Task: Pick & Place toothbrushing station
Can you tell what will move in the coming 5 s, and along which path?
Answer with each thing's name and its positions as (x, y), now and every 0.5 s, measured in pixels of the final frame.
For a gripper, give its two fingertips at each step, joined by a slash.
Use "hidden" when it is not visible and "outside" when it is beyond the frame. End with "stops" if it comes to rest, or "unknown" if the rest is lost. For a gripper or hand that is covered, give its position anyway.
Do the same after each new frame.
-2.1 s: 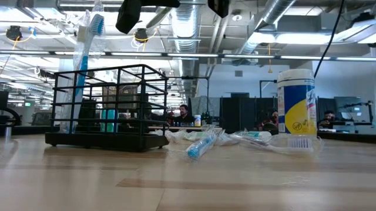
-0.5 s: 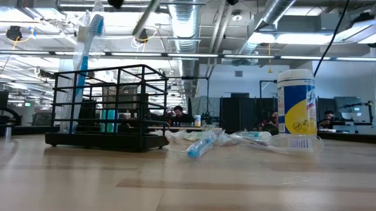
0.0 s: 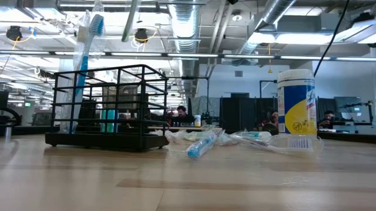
wrapped green toothbrush: (135, 2) (122, 5) (111, 19) (105, 32) (101, 44) (99, 54) (101, 70) (101, 74) stops
robot's left gripper: outside outside (115, 7)/(115, 7) (111, 10)/(110, 10) (107, 21)/(107, 20) (103, 26)/(103, 26) (105, 27)/(100, 21) (106, 18)/(100, 9) (105, 1)/outside stops
robot's right gripper: outside outside outside outside outside outside outside outside (214, 2)/(213, 14) (247, 49)/(248, 59) (282, 88)/(284, 95)

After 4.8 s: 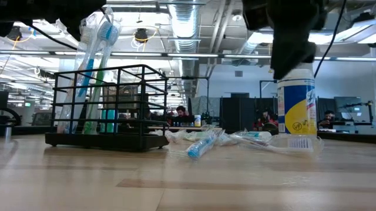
wrapped purple toothbrush: (263, 143) (263, 143) (266, 143) (269, 144) (269, 144) (268, 144) (260, 141) (264, 133) (254, 105) (231, 64) (202, 23)
wrapped light blue toothbrush: (203, 144) (203, 144) (203, 144) (203, 144) (203, 144) (203, 144) (198, 145) (192, 145) stops
robot's right gripper: (275, 72)/(277, 80) (282, 119)/(285, 123) (288, 129)/(292, 131) (285, 133)/(290, 136) (296, 134)/(301, 137) (305, 163)/(310, 162) (310, 162)/(312, 161) (320, 149)/(320, 149) (303, 111)/(303, 111) (275, 66)/(275, 66) (241, 29)/(241, 30)

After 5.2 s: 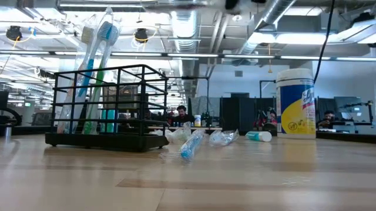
wrapped purple toothbrush: (190, 6) hidden hidden hidden hidden hidden hidden hidden hidden hidden (87, 2)
robot's right gripper: (229, 12)/(229, 12) outside outside outside outside outside outside outside outside outside outside

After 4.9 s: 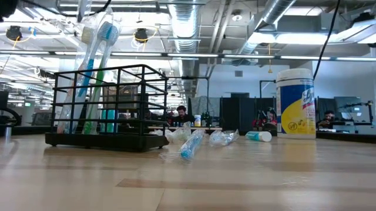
wrapped purple toothbrush: (86, 1) (90, 4) (90, 9) (92, 15) (95, 17) (100, 19) (106, 18) (107, 19) (111, 20) (115, 20) (118, 21)
robot's left gripper: outside outside outside outside outside outside outside outside (120, 1)/(120, 1) outside (132, 6)/(131, 4)

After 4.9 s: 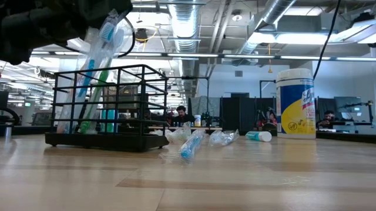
wrapped purple toothbrush: (118, 21) (119, 21) (120, 22) (129, 28) (189, 121) (197, 132) (197, 132) (197, 132) (197, 132) (197, 132) (200, 125)
robot's left gripper: (132, 5)/(131, 4) (132, 5)/(130, 2) (133, 8)/(131, 4) (135, 11)/(130, 4) (132, 3)/(131, 3) outside outside stops
robot's right gripper: outside outside outside outside outside (240, 23)/(237, 29) (247, 105)/(246, 104) (243, 120)/(240, 118) (238, 125)/(236, 122) (240, 133)/(238, 131) (247, 138)/(247, 138)

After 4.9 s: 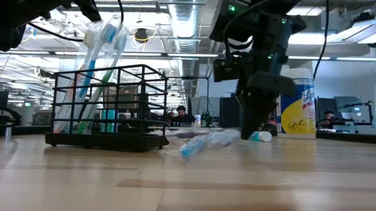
wrapped purple toothbrush: (199, 134) (207, 88) (211, 47) (190, 19) (169, 4) (148, 1) (139, 3) (138, 5) (137, 8) (122, 4) hidden
robot's right gripper: (244, 140)/(244, 140) (240, 94)/(240, 94) (233, 35)/(233, 35) (210, 1)/(210, 1) outside outside outside outside outside outside outside

